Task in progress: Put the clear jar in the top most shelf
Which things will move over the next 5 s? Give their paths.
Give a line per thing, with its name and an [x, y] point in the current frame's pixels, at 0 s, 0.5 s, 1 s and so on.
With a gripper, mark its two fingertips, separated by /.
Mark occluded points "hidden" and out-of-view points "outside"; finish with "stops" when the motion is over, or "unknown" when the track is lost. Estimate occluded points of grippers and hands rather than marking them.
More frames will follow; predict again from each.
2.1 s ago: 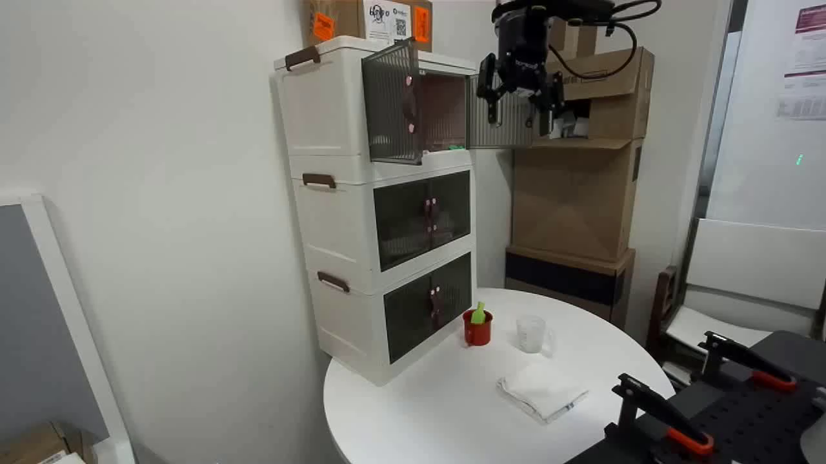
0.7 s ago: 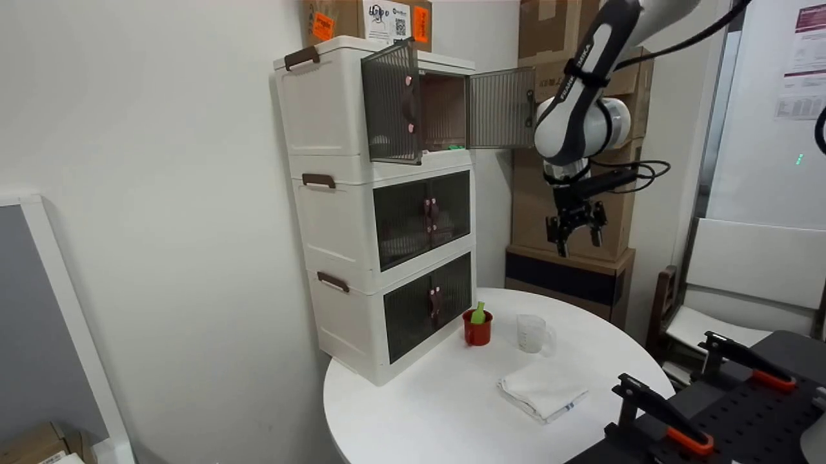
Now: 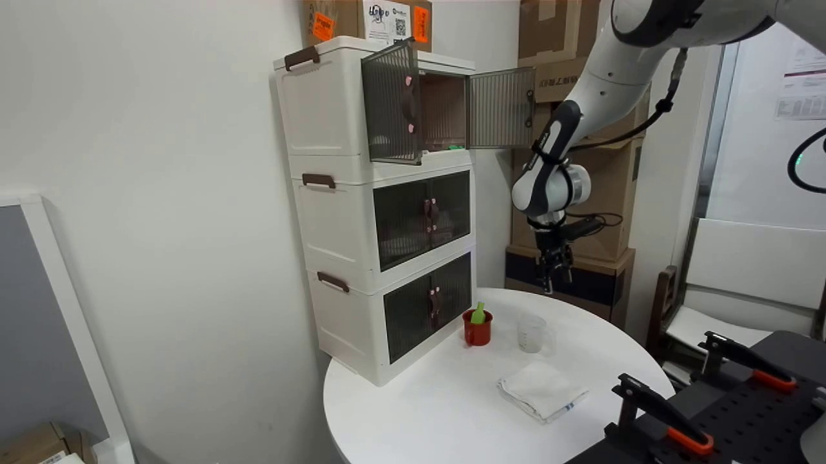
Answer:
clear plastic measuring jar: [533, 334] [533, 334] [533, 334] [533, 334] [532, 334] [532, 331] [533, 315] [536, 285] [535, 269] [522, 230] [502, 193]
gripper: [567, 281]/[550, 292] [560, 303]/[543, 313] [560, 317]/[542, 327] [559, 329]/[541, 339] [556, 335]/[546, 340] [553, 336]/[548, 339] [555, 317]/[550, 319] [562, 274]/[558, 276] [564, 273]/[561, 275] [546, 244]/[543, 245] [532, 183]/[529, 184]

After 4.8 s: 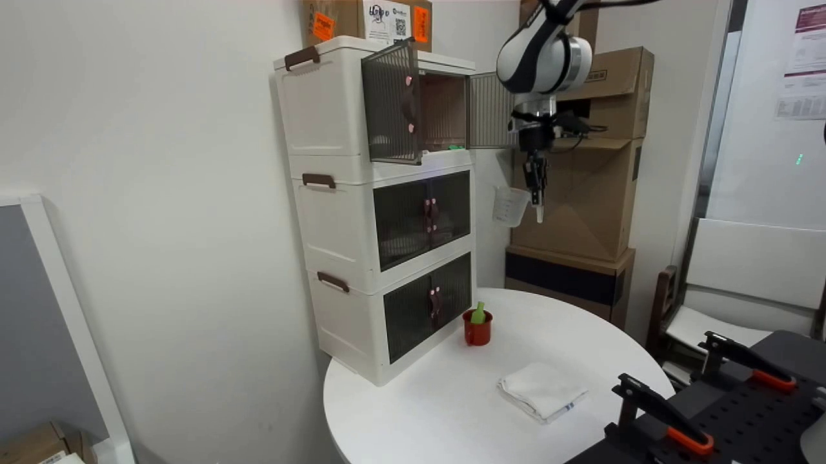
clear plastic measuring jar: [514, 206] [486, 173] [458, 141] [436, 118] [430, 118] [427, 121] [427, 126] [432, 132] [436, 135] stops
gripper: [541, 206]/[538, 207] [507, 162]/[503, 162] [467, 145]/[461, 143] [452, 136]/[446, 133] [440, 133]/[434, 127] [433, 137]/[427, 132] [433, 145]/[426, 140] [439, 149]/[432, 145] [442, 150]/[430, 142] [450, 151]/[425, 136] [468, 164]/[441, 155]

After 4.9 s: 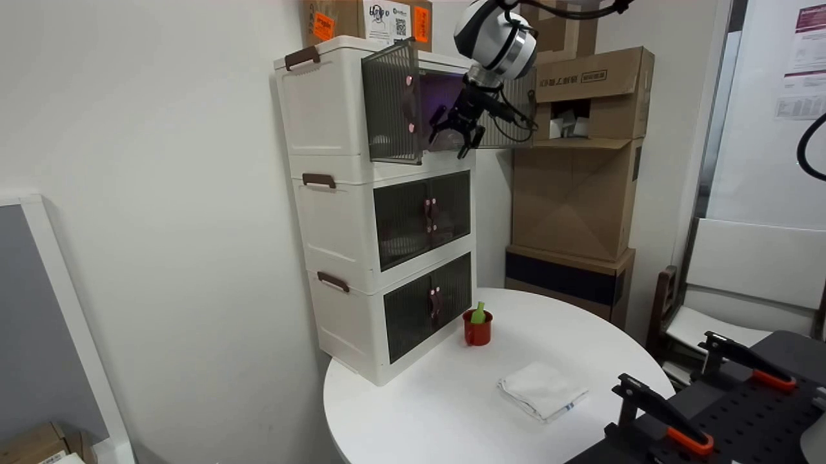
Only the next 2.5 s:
gripper: [458, 159]/[432, 147] [496, 166]/[470, 161] [538, 216]/[514, 216] [563, 279]/[537, 281] [559, 314]/[533, 319] [556, 316]/[529, 322]

